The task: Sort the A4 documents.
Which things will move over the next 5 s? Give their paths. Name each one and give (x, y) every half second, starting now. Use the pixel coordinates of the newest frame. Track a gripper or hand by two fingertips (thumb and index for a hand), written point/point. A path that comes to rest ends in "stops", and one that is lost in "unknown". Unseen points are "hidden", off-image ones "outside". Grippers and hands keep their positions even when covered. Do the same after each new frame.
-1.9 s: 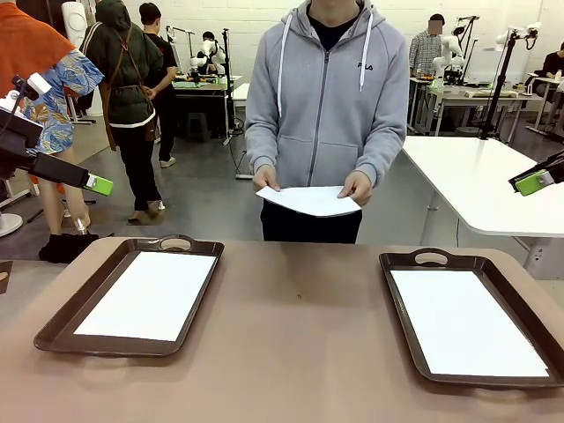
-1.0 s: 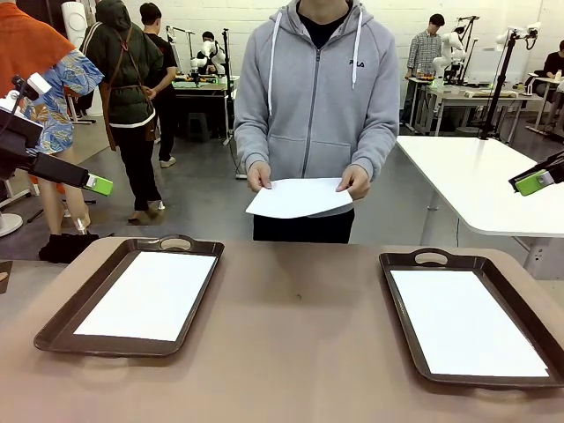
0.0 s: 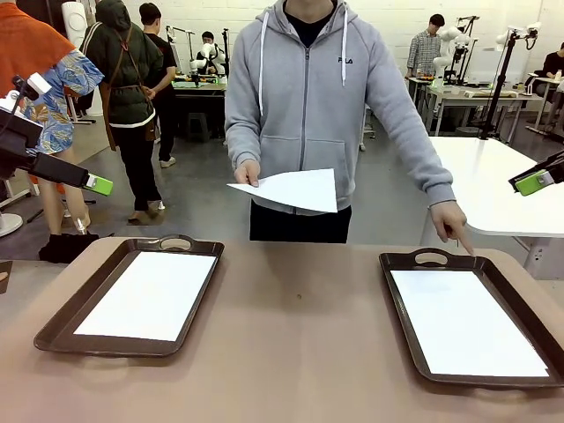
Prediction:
robot's right gripper: (513, 188)/(518, 191) (513, 188)/(518, 191) (513, 188)/(518, 191) (513, 188)/(518, 191) (512, 189)/(517, 192) (462, 180)/(467, 170) (398, 201)/(390, 177) (363, 194)/(356, 162) (341, 209)/(332, 177) (327, 201)/(320, 168) (324, 201)/(319, 169)

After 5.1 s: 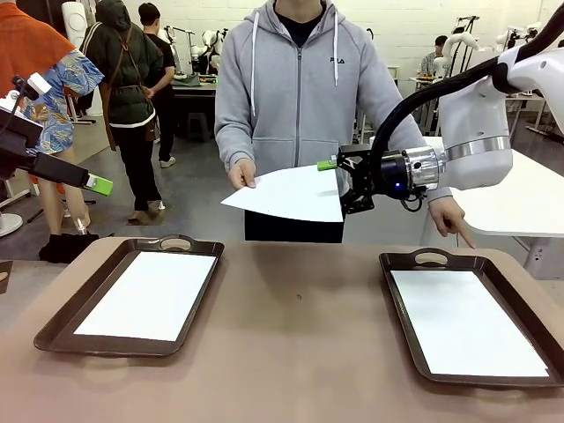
white A4 paper sheet: (292, 192) (291, 191) (291, 191) (289, 191) (287, 196) (296, 202) (299, 202) (313, 203) (344, 203) (379, 223) (417, 256)
hand on the left: (253, 187)/(245, 191) (252, 186)/(244, 190) (252, 186)/(244, 190) (253, 185)/(246, 191) (254, 183)/(250, 193) (253, 200)/(257, 204) (251, 223)/(248, 226) (249, 237)/(242, 239) stops
robot's right gripper: (322, 200)/(318, 170) (317, 195)/(315, 181) (314, 190)/(314, 190) (314, 188)/(314, 188) (313, 188)/(313, 188) (314, 188)/(314, 188) (314, 188)/(314, 188) (314, 188)/(314, 188) (346, 181)/(346, 180) (425, 212)/(425, 212) (460, 256)/(460, 256)

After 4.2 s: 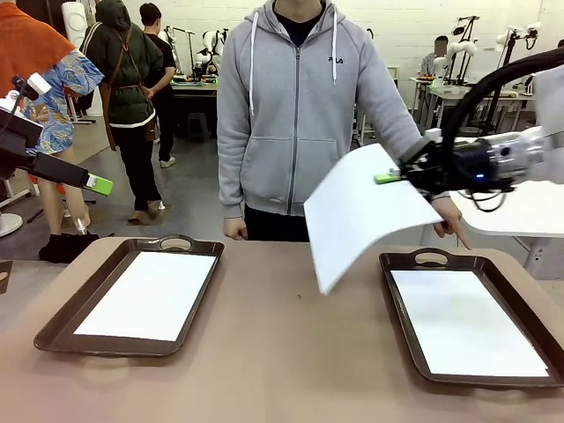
white A4 paper sheet: (357, 204) (394, 236) (431, 269) (454, 287) (453, 283) (454, 283) (448, 287) (441, 291) (438, 295) (445, 300) (453, 305)
hand on the right: (441, 236)/(470, 249) (442, 235)/(470, 248) (442, 235)/(471, 247) (443, 234)/(472, 247) (445, 234)/(475, 246) (450, 232)/(480, 244) stops
robot's right gripper: (382, 186)/(382, 185) (445, 229)/(445, 228) (463, 271)/(463, 271) (465, 256)/(464, 255) (458, 257)/(458, 256) (464, 248)/(464, 248) (452, 252)/(452, 252) (453, 255)/(452, 254) (455, 275)/(455, 275) (474, 280)/(474, 279) (472, 287)/(471, 287)

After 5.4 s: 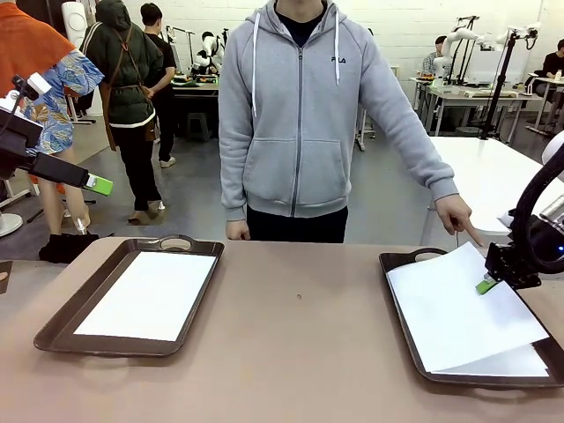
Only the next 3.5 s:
white A4 paper sheet: (459, 308) (461, 311) (463, 314) (463, 315) stops
hand on the right: (452, 234)/(482, 246) (452, 233)/(482, 245) (452, 233)/(482, 245) (451, 233)/(481, 246) (452, 233)/(482, 245) (453, 232)/(483, 244) (438, 222)/(459, 228) (367, 227)/(373, 234)
robot's right gripper: (480, 292)/(480, 292) (483, 296)/(483, 296) (488, 299)/(486, 298) (492, 300)/(477, 291) (508, 297)/(480, 280) (526, 289)/(491, 270) stops

